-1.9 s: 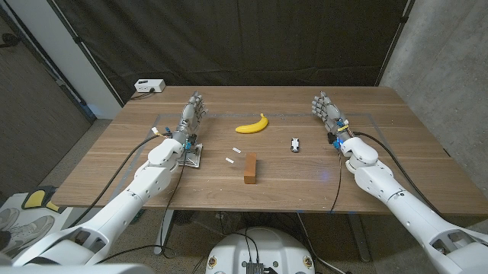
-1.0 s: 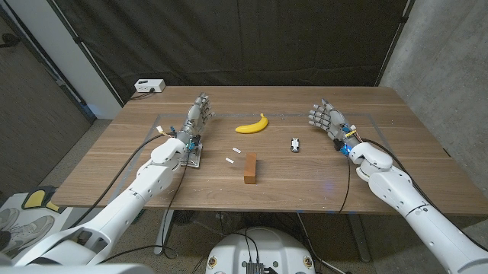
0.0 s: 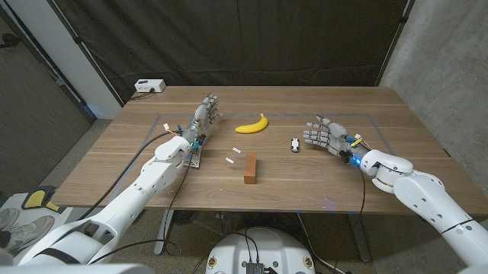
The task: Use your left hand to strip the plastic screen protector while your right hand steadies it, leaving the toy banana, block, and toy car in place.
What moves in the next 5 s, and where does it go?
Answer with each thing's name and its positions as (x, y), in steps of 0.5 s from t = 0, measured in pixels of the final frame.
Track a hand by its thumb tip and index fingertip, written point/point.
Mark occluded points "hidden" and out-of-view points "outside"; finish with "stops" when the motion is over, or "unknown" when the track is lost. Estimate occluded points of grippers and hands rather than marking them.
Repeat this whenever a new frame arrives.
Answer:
right robot hand: (316, 116)/(307, 124) (310, 124)/(300, 133) (304, 132)/(294, 143) (298, 139)/(288, 153) (291, 145)/(284, 162) (283, 148)/(278, 167) (276, 148)/(271, 168) (271, 151)/(266, 169) (268, 154)/(263, 169) (263, 156)/(259, 172) (257, 160)/(255, 171)

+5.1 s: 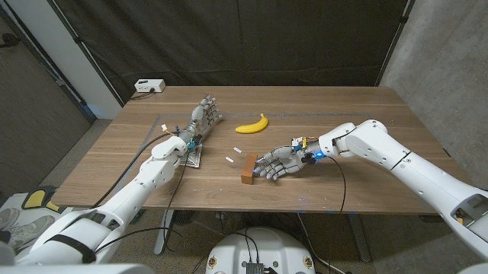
clear plastic screen protector: (246, 162) (243, 161) (245, 154) (252, 133) (257, 122) (261, 118) (264, 113) (265, 111) (265, 109) stops
brown wooden block: (249, 169) (247, 168) (245, 164) stops
left robot hand: (208, 94)/(215, 98) (207, 94)/(214, 97) (209, 94)/(216, 97) (214, 95)/(221, 93) (222, 94)/(228, 88) (233, 91)/(238, 82) (244, 89)/(248, 76) (251, 90)/(257, 78) (255, 94)/(260, 85) (259, 96)/(263, 89) (261, 95)/(263, 91)
right robot hand: (256, 161)/(254, 171) (253, 164)/(252, 169) (252, 161)/(251, 164) (257, 140)/(255, 144) (261, 129)/(259, 133) (265, 126)/(263, 130) (270, 122)/(268, 126) (271, 119)/(269, 124) stops

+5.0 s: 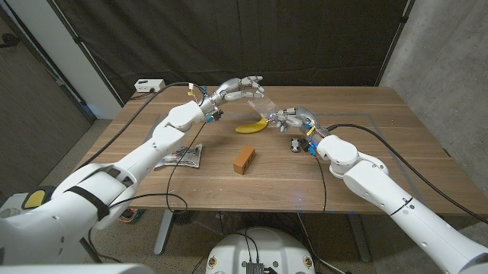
clear plastic screen protector: (263, 107) (263, 106) (262, 105) (263, 105) (263, 105) (262, 106) (263, 106) (267, 106) (272, 105) (277, 104) (278, 101)
left robot hand: (261, 95)/(263, 91) (261, 94)/(262, 91) (261, 93)/(262, 90) (261, 93)/(260, 89) (260, 92)/(259, 89) (258, 90)/(257, 88) (260, 91)/(260, 89) (265, 93)/(266, 91) (268, 94)/(269, 91) (272, 98)/(272, 94) (274, 101)/(274, 97)
right robot hand: (270, 116)/(268, 120) (269, 115)/(267, 120) (269, 114)/(266, 119) (268, 113)/(266, 118) (268, 114)/(266, 118) (269, 114)/(266, 119) (269, 114)/(266, 118) (269, 112)/(267, 116) (272, 111)/(270, 114) (275, 109)/(275, 113) (276, 109)/(277, 112)

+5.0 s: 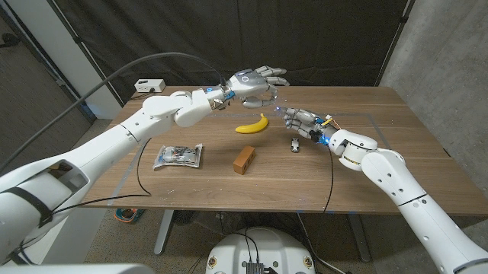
clear plastic screen protector: (278, 101) (274, 98) (272, 95) (270, 93) stops
left robot hand: (274, 101)/(274, 97) (272, 98)/(275, 94) (270, 95)/(276, 92) (269, 95)/(276, 92) (269, 93)/(274, 90) (268, 92)/(273, 89) (272, 86)/(277, 84) (276, 83)/(281, 81) (277, 85)/(283, 83) (275, 93)/(281, 88) (273, 97)/(279, 92)
right robot hand: (276, 109)/(277, 112) (275, 106)/(276, 110) (273, 104)/(275, 108) (271, 103)/(274, 106) stops

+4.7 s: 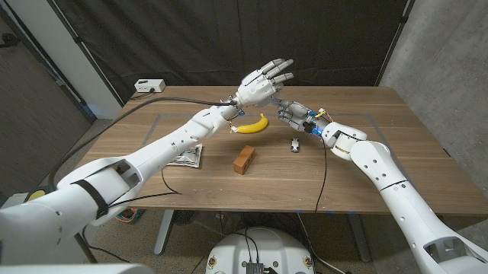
left robot hand: (274, 96)/(280, 91) (273, 98)/(279, 93) (273, 100)/(279, 95) (274, 100)/(280, 95) (274, 102)/(282, 97) (275, 105)/(284, 98) (275, 106)/(286, 98) (275, 106)/(286, 96) (278, 107)/(283, 93) (285, 113)/(289, 100) (285, 109)/(290, 97)

